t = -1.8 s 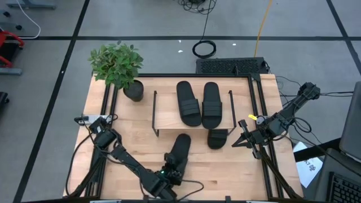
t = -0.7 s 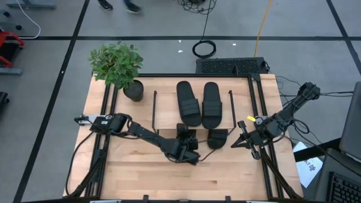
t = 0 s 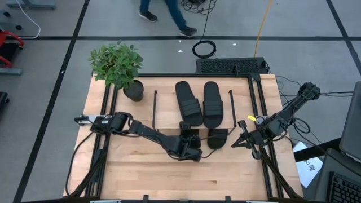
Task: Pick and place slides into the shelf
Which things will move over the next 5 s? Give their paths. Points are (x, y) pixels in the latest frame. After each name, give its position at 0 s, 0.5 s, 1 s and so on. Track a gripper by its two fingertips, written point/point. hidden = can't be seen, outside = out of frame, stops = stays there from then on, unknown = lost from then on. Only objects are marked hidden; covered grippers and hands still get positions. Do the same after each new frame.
black slide sandal: (191, 129) (192, 129) (192, 131) (192, 134) stops
robot's left gripper: (192, 128)/(192, 129) (193, 131)/(193, 133) (193, 134)/(194, 141) (193, 132)/(194, 139) (193, 133)/(194, 143) (197, 138)/(196, 151) (181, 137)/(181, 148) (159, 117)/(160, 117) (146, 120)/(147, 120) (146, 120)/(152, 128) (147, 118)/(156, 131)
robot's right gripper: (232, 147)/(232, 147) (232, 147)/(232, 147) (232, 147)/(232, 147) (232, 147)/(232, 147) (232, 147)/(232, 147) (232, 147)/(232, 147) (232, 146)/(232, 146) (233, 140)/(233, 140) (239, 143)/(238, 142) (239, 146)/(235, 135) (234, 137)/(233, 127)

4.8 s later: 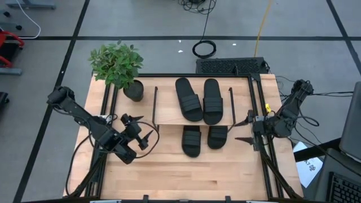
robot's left gripper: (144, 117)/(154, 130) (151, 119)/(159, 130) (149, 116)/(157, 128) (149, 115)/(157, 126) (148, 112)/(157, 122) (153, 113)/(160, 125) (159, 121)/(161, 126) (158, 125)/(161, 130) (161, 133)/(163, 139) (160, 128)/(162, 134) (159, 126)/(163, 136)
robot's right gripper: (235, 138)/(233, 127) (238, 146)/(234, 135) (239, 134)/(238, 123) (237, 127)/(238, 118) (231, 128)/(234, 119) (230, 128)/(232, 119) (230, 131)/(231, 125) (230, 133)/(230, 128) (230, 133)/(230, 128) (230, 137)/(229, 131) (229, 135)/(230, 127)

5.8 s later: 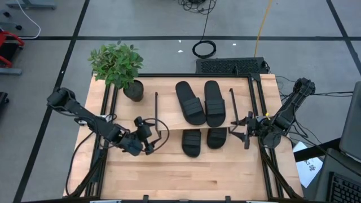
robot's left gripper: (156, 124)/(161, 138) (156, 126)/(161, 139) (153, 124)/(159, 137) (151, 119)/(158, 133) (159, 124)/(162, 139) stops
robot's right gripper: (230, 132)/(231, 124) (229, 129)/(231, 122) (229, 135)/(229, 127) (229, 135)/(229, 127) (229, 135)/(229, 127) (229, 137)/(230, 129) (231, 139)/(232, 130) (231, 134)/(233, 125) (232, 129)/(234, 121) (235, 140)/(235, 130) (242, 138)/(242, 128)

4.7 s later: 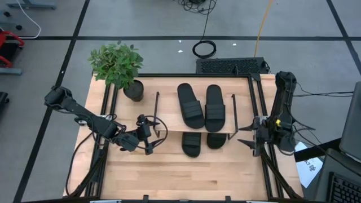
robot's left gripper: (160, 125)/(163, 140) (160, 125)/(163, 140) (164, 127)/(165, 143) (174, 109)/(176, 125) (184, 99)/(184, 113) (186, 100)/(185, 113) (187, 106)/(185, 116) (189, 103)/(188, 109) (188, 104)/(187, 106) (186, 105)/(184, 112) (188, 108)/(186, 113)
robot's right gripper: (237, 139)/(238, 129) (242, 136)/(243, 126) (243, 132)/(244, 123) (242, 132)/(243, 125) stops

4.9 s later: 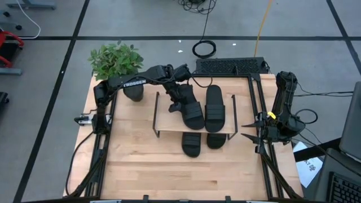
black slide sandal: (191, 107) (190, 107) (178, 109) (177, 110) (180, 111) (183, 111) stops
robot's left gripper: (188, 108)/(186, 113) (186, 112)/(186, 112) (173, 114)/(173, 114) (171, 117)/(171, 117) (176, 114)/(176, 114) (178, 116)/(178, 116) (182, 111)/(179, 115) (184, 107)/(178, 115) (187, 97)/(181, 108) (178, 118)/(177, 121) (181, 143)/(181, 143)
robot's right gripper: (242, 133)/(242, 127) (242, 133)/(242, 127) (242, 133)/(242, 127) (242, 133)/(242, 127) (242, 133)/(242, 127) (242, 133)/(242, 127) (242, 133)/(242, 127) (242, 133)/(242, 127) (241, 134)/(242, 127) (241, 133)/(241, 131) (242, 138)/(242, 138)

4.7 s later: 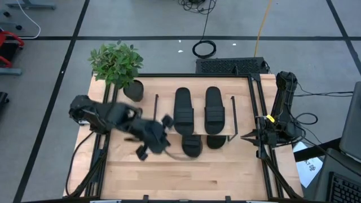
robot's left gripper: (172, 141)/(172, 142) (189, 125)/(189, 125) (159, 121)/(159, 121) (157, 124)/(157, 124) (157, 129)/(157, 129) (157, 131)/(157, 131) (157, 128)/(157, 128) (151, 131)/(151, 131) (151, 129)/(151, 129) (142, 129)/(142, 129) (140, 128)/(140, 128)
robot's right gripper: (241, 138)/(241, 137) (243, 135)/(243, 135) (248, 131)/(248, 131) (250, 122)/(250, 122) (252, 130)/(252, 130) (248, 159)/(248, 159) (226, 139)/(226, 139) (236, 128)/(236, 128) (241, 122)/(241, 122) (239, 127)/(239, 127) (238, 139)/(238, 139)

